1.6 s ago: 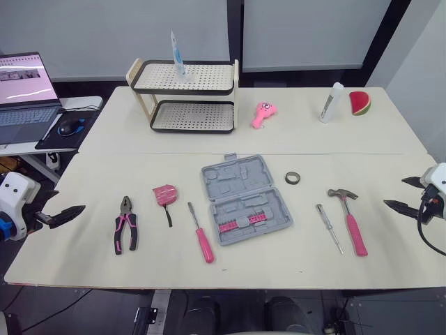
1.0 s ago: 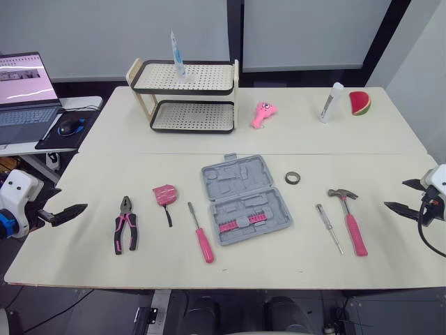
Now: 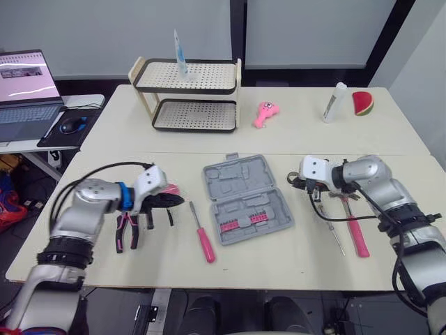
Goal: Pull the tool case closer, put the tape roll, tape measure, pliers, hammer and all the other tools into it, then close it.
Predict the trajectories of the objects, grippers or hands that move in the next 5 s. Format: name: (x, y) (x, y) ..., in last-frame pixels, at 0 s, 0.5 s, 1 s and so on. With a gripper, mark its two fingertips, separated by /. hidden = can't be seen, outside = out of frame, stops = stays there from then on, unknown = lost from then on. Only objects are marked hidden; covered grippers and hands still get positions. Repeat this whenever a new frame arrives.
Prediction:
grey plastic tool case: (247, 199) (247, 199) (247, 199) (252, 207) (262, 226) (268, 245) (266, 255) stops
left gripper: (180, 197)/(185, 200) (193, 198)/(197, 201) (206, 200)/(210, 202) (216, 205)/(219, 207) (223, 220)/(227, 222) (227, 237)/(230, 240) (225, 246)/(228, 249) (221, 244)/(224, 247) (197, 208)/(200, 215) (116, 194)/(132, 204) (113, 174)/(132, 191)
right gripper: (293, 180)/(291, 183) (285, 181)/(283, 184) (277, 182)/(275, 185) (281, 193)/(279, 196) (294, 216)/(292, 218) (302, 235)/(300, 238) (302, 246)/(300, 249) (305, 245)/(302, 248) (323, 216)/(321, 223) (385, 195)/(371, 211) (389, 179)/(371, 202)

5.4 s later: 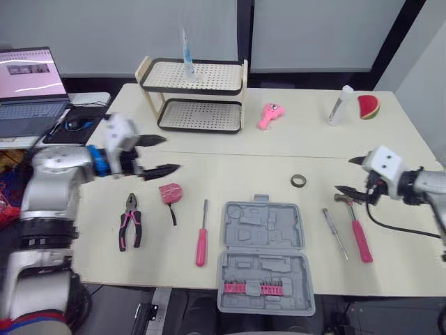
black tape roll: (294, 179) (294, 179) (294, 179) (289, 178) (244, 196) (230, 209) stops
left gripper: (167, 140)/(180, 165) (254, 156)/(260, 187) (258, 162)/(266, 193) (250, 165)/(258, 195) (196, 192)/(204, 222) (186, 202)/(193, 233) (187, 200)/(194, 232) stops
right gripper: (348, 161)/(334, 186) (303, 172)/(295, 185) (295, 179)/(288, 186) (290, 177)/(284, 183) (244, 196)/(238, 201) (230, 208)/(225, 214) stops

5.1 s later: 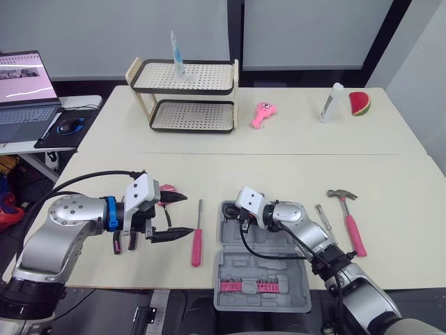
pink tape measure: (167, 194) (167, 194) (167, 194) (167, 194) (167, 194) (167, 194) (167, 194) (167, 197) (171, 210) (176, 224) (174, 241)
left gripper: (188, 198)/(194, 229) (148, 193)/(161, 219) (61, 203)/(83, 220) (58, 209)/(81, 226) (95, 215)/(118, 232) (126, 211)/(157, 224) (134, 195)/(183, 209) (147, 203)/(187, 208) (160, 221)/(182, 225) (173, 239)/(176, 241) (164, 257)/(168, 260)
right gripper: (227, 208)/(224, 213) (268, 183)/(264, 196) (379, 182)/(367, 209) (384, 179)/(369, 203) (306, 155)/(297, 185) (265, 160)/(259, 194) (267, 158)/(260, 192) (268, 159)/(261, 192) (266, 166)/(260, 201) (263, 173)/(259, 210) (256, 188)/(255, 228)

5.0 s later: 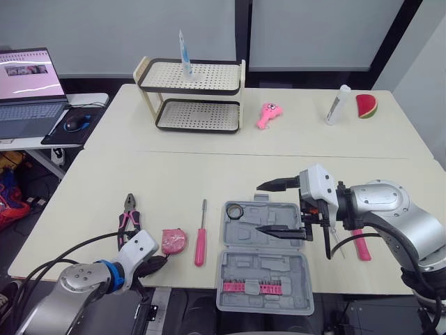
pink tape measure: (174, 241) (173, 243) (173, 244) (173, 244) (172, 245) (201, 227) (238, 204) (255, 197) (257, 198) (275, 213) (334, 259)
left gripper: (164, 257)/(168, 260) (150, 243)/(156, 265) (144, 231)/(151, 267) (166, 225)/(168, 256) (169, 232)/(170, 258) (199, 213)/(199, 241) (235, 189)/(233, 219) (254, 181)/(251, 213) (253, 182)/(250, 216) (250, 192)/(248, 233) (247, 209)/(245, 255)
right gripper: (256, 188)/(255, 228) (254, 189)/(253, 229) (252, 191)/(253, 232) (254, 196)/(257, 239) (254, 197)/(257, 240) (259, 197)/(257, 226) (265, 195)/(258, 209) (258, 195)/(249, 200) (259, 198)/(253, 202) (279, 213)/(273, 216) (339, 258)/(333, 261)

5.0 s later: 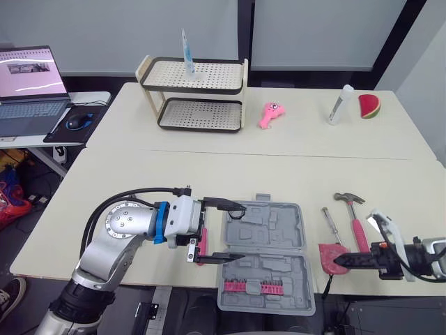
pink tape measure: (334, 259) (325, 267) (327, 267) (328, 267) (329, 267) (329, 268) (329, 268) (317, 251) (303, 229) (292, 217) (289, 216)
left gripper: (247, 209)/(245, 255) (247, 216)/(245, 264) (251, 218)/(249, 267) (256, 220)/(253, 270) (255, 224)/(252, 273) (250, 229)/(247, 278) (246, 235)/(242, 282) (244, 221)/(242, 266) (243, 203)/(243, 245) (245, 191)/(248, 231) (248, 194)/(252, 234)
right gripper: (339, 258)/(333, 261) (329, 266)/(324, 269) (335, 259)/(333, 277) (341, 253)/(341, 285) (340, 252)/(341, 287) (334, 253)/(335, 285) (329, 255)/(328, 284) (316, 239)/(316, 265) (302, 219)/(302, 241) (291, 208)/(291, 228) (288, 207)/(288, 228)

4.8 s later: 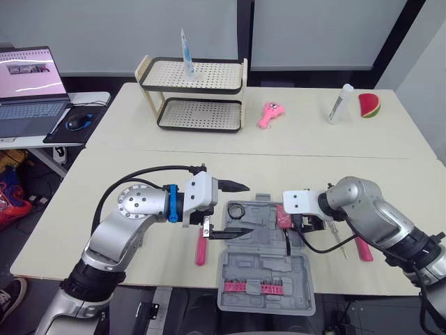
left gripper: (250, 189)/(254, 230) (245, 201)/(249, 240) (240, 203)/(243, 240) (236, 197)/(238, 233) (239, 195)/(240, 232) (241, 194)/(242, 230) (237, 191)/(238, 227) (131, 185)/(143, 213) (81, 189)/(99, 214) (76, 216)/(99, 236) (82, 265)/(111, 277)
right gripper: (288, 208)/(288, 228) (288, 207)/(289, 227) (293, 202)/(292, 222) (289, 196)/(286, 216) (286, 202)/(284, 217) (284, 207)/(281, 219) (282, 206)/(279, 218) (355, 196)/(348, 221) (379, 190)/(370, 219) (343, 179)/(336, 210) (264, 161)/(263, 198)

